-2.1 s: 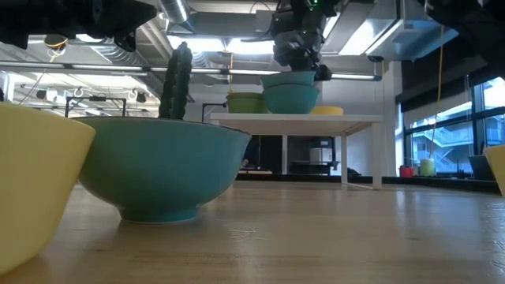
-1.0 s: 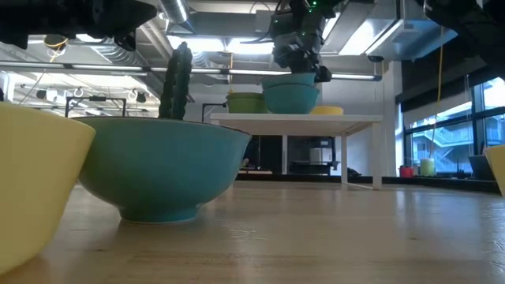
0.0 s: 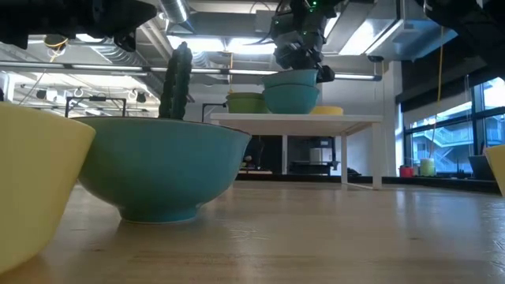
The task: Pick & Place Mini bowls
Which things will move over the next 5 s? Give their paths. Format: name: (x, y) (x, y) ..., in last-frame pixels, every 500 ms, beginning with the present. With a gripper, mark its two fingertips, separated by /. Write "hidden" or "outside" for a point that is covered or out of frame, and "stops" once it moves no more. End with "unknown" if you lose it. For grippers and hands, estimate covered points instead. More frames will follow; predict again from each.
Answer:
robot's left gripper: (154, 11)/(154, 11) (154, 11)/(154, 11) (156, 13)/(155, 13) (156, 13)/(155, 13) (156, 13)/(155, 13) (155, 13)/(155, 13) (155, 13)/(155, 13) (151, 9)/(151, 9) (150, 25)/(149, 25) (151, 28)/(150, 28) (148, 38)/(148, 37)
robot's right gripper: (296, 90)/(297, 91) (299, 90)/(301, 91) (299, 91)/(302, 93) (290, 87)/(295, 90) (281, 71)/(281, 71) (261, 71)/(261, 71) (262, 65)/(262, 65) (259, 59)/(259, 59) (245, 57)/(245, 57) (286, 80)/(286, 80) (283, 92)/(283, 92)

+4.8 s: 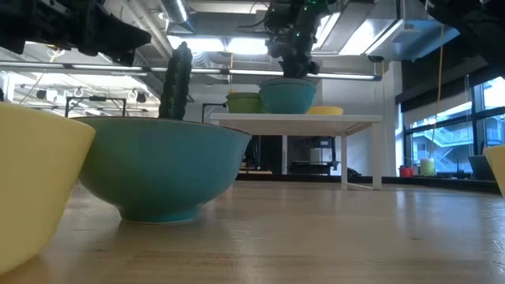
robot's left gripper: (148, 38)/(148, 37) (148, 38)/(148, 37) (148, 37)/(148, 37) (148, 38)/(148, 37) (156, 51)/(155, 50) (159, 45)/(159, 45) stops
robot's right gripper: (284, 89)/(284, 89) (281, 85)/(281, 85) outside outside (441, 41)/(440, 41) (488, 43)/(449, 86) outside/(498, 102) outside outside outside outside

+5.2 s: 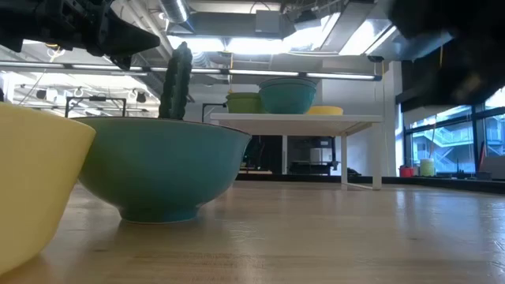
small yellow bowl: hidden hidden hidden (316, 97) (316, 96) (315, 95) (318, 94) (320, 94) (321, 94) (325, 96) (330, 98)
robot's left gripper: (158, 41)/(158, 41) (158, 39)/(158, 39) (155, 48)/(155, 48) (160, 13)/(159, 13) (157, 31)/(157, 31) (157, 30)/(157, 30) (157, 31)/(157, 31) (157, 33)/(157, 33) stops
robot's right gripper: outside outside (324, 13)/(324, 13) (318, 72)/(318, 72) (323, 93)/(323, 93) (321, 93)/(321, 93) (327, 94)/(327, 94) (327, 91)/(327, 91) (327, 85)/(327, 85) (332, 87)/(332, 88) (334, 94)/(334, 94)

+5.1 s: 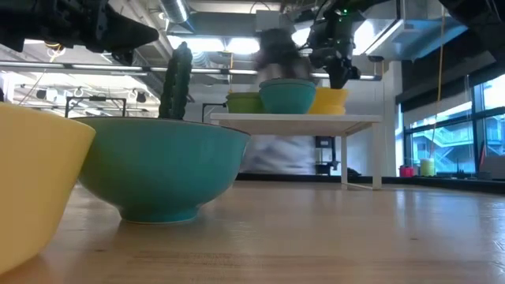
small yellow bowl: (331, 98) (328, 99) (326, 106) stops
robot's left gripper: (157, 35)/(156, 35) (157, 30)/(157, 30) (157, 30)/(157, 30) (157, 31)/(157, 30) (157, 32)/(157, 32) (157, 35)/(156, 35) (157, 40)/(157, 40) (155, 72)/(155, 72) (98, 46)/(98, 46) outside outside
robot's right gripper: (333, 94)/(334, 94) (331, 95)/(332, 95) (329, 96)/(331, 97) (315, 94)/(318, 95) outside outside outside outside (385, 11)/(385, 12) (391, 7)/(390, 7) outside

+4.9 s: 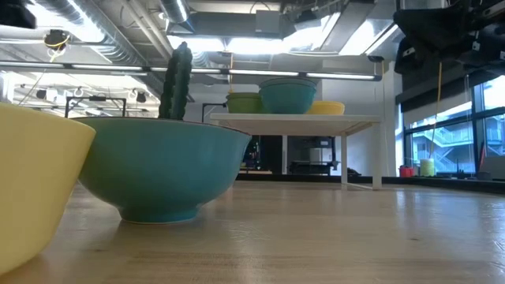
small green bowl: hidden hidden hidden hidden hidden hidden hidden hidden (29, 9) (153, 14) (251, 28)
robot's left gripper: outside outside outside outside outside outside outside outside (15, 28)/(14, 27) outside (246, 43)/(246, 43)
robot's right gripper: outside outside (391, 28)/(390, 29) (388, 30)/(387, 30) (388, 23)/(387, 24) (387, 14)/(386, 15) (387, 11)/(386, 12) (387, 14)/(386, 15) (387, 22)/(386, 23) (377, 35)/(376, 36) (376, 29)/(375, 30)

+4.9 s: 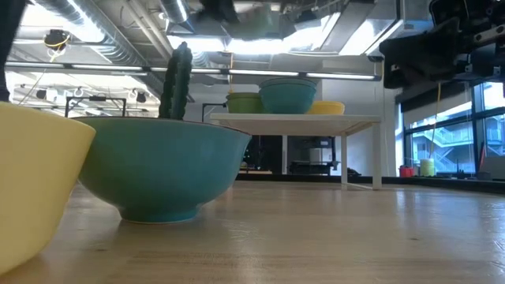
small green bowl: (251, 24) (249, 45) (247, 66) (246, 84) (245, 98) stops
robot's left gripper: (236, 29)/(236, 29) (245, 78)/(245, 78) (237, 75)/(237, 75) (237, 80)/(237, 80) (237, 89)/(237, 89) (237, 94)/(238, 94) (241, 93)/(243, 92) (242, 92)/(244, 92) (248, 80)/(249, 80) (256, 26)/(256, 26) outside
robot's right gripper: (376, 27)/(375, 28) (376, 50)/(376, 50) (373, 48)/(372, 49) (369, 52)/(368, 53) (372, 53)/(371, 53) (372, 52)/(372, 53) (375, 51)/(374, 52) (375, 51)/(374, 52) (375, 51)/(374, 52) (382, 47)/(381, 48) (378, 37)/(377, 38)

